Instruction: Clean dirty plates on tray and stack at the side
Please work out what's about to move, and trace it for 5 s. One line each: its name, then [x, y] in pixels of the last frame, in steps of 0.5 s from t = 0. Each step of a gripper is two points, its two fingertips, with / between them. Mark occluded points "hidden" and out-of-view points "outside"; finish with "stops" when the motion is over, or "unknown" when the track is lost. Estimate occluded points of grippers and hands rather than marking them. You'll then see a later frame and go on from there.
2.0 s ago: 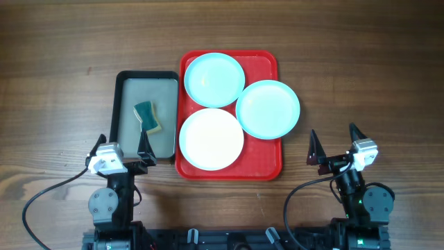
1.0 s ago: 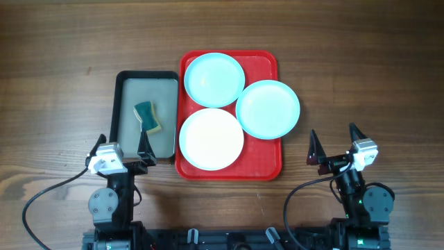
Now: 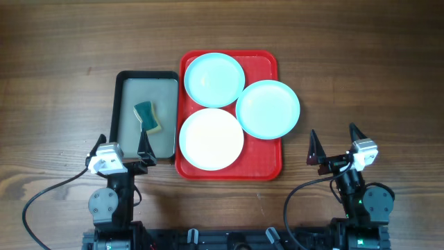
robot's left gripper: [105, 135]/[142, 130] [104, 134]/[141, 129] [122, 134]/[150, 130] [108, 123]/[140, 116] [129, 112]/[144, 103] [131, 118]/[143, 111] [129, 119]/[141, 112] [128, 119]/[141, 112] [137, 119]/[154, 113] [142, 120]/[155, 116] [142, 119]/[151, 116]
robot's right gripper: [313, 131]/[349, 124] [313, 130]/[350, 124] [313, 130]/[346, 125] [314, 102]/[348, 99] [300, 91]/[316, 94] [236, 140]/[247, 137] [241, 132]/[244, 132] [243, 137]/[244, 137] stops

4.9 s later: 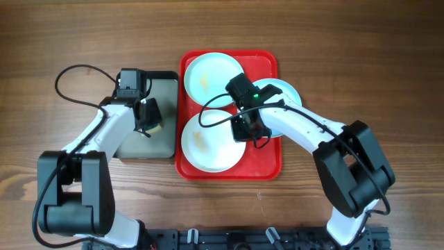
robot's left gripper: [142, 119]/[152, 116] [147, 118]/[147, 118] [154, 120]/[155, 120] [155, 126]/[155, 126] [151, 123]/[159, 123] [155, 125]/[155, 125] [155, 124]/[155, 124] [142, 115]/[142, 115] stops

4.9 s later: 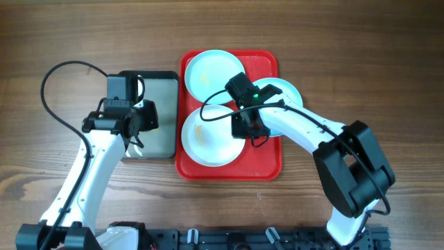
white plate: [214, 135] [214, 135] [214, 135] [214, 135] [214, 135] [214, 135] [214, 135] [214, 134] [215, 132] [216, 129] [217, 127]
mint green plate: [215, 77] [215, 77] [215, 77] [215, 77] [215, 77] [215, 77] [215, 76] [215, 75] [215, 74] [216, 70] [216, 68]
green and yellow sponge: [147, 117] [146, 119] [156, 123] [165, 126] [187, 133] [198, 138] [199, 139] [200, 138] [201, 137] [204, 132] [205, 130]
robot's left gripper: [145, 115]/[145, 115] [144, 118]/[144, 118] [132, 121]/[132, 121] [152, 122]/[152, 122] [196, 136]/[196, 136] [197, 135]/[197, 135] [199, 134]/[199, 134] [199, 134]/[199, 134] [199, 134]/[199, 134] [202, 127]/[202, 127] [204, 126]/[204, 126]

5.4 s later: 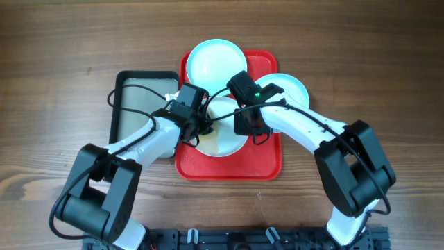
green and yellow sponge: [205, 130] [205, 130] [214, 130] [206, 132] [209, 130] [202, 122] [171, 120] [142, 120] [139, 121] stops
robot's left gripper: [204, 125]/[204, 125] [205, 125]/[205, 125] [215, 127]/[215, 127] [198, 127]/[198, 127] [205, 126]/[205, 126] [223, 130]/[223, 130] [157, 117]/[157, 117] [135, 119]/[135, 119] [136, 119]/[137, 119] [89, 98]/[118, 83] [47, 117]/[76, 91]

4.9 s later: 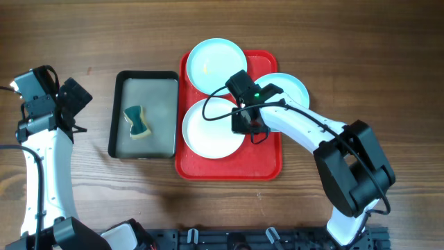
white plate: [214, 128] [213, 128] [213, 128] [215, 124] [176, 98] [146, 71] [127, 82] [136, 83] [137, 86] [138, 93] [153, 91]
robot's right gripper: [244, 129]/[244, 129] [240, 126]/[244, 126] [240, 128]/[244, 128] [244, 121]/[245, 121] [210, 96]/[210, 96] [180, 61]/[180, 61] [145, 59]/[145, 59] [134, 65]/[134, 65] [132, 68]/[132, 68] [136, 73]/[136, 73] [152, 94]/[153, 94]

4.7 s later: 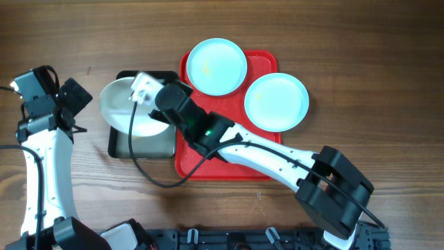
white plate: [136, 106] [165, 81] [262, 50] [318, 49] [321, 67] [316, 80] [312, 81] stops
light blue plate: [277, 102] [277, 102] [277, 102] [277, 102] [277, 102] [276, 102] [275, 102] [269, 106] [249, 119] [217, 138] [219, 131]
robot's right gripper: [152, 83]/[152, 82] [181, 74]/[181, 73] [310, 41]/[310, 41] [350, 48]/[351, 48] [364, 80]/[364, 80] [342, 85]/[344, 86] [318, 73]/[328, 74] [301, 99]/[309, 98] [275, 116]/[275, 116] [236, 136]/[236, 136] [252, 126]/[252, 126]

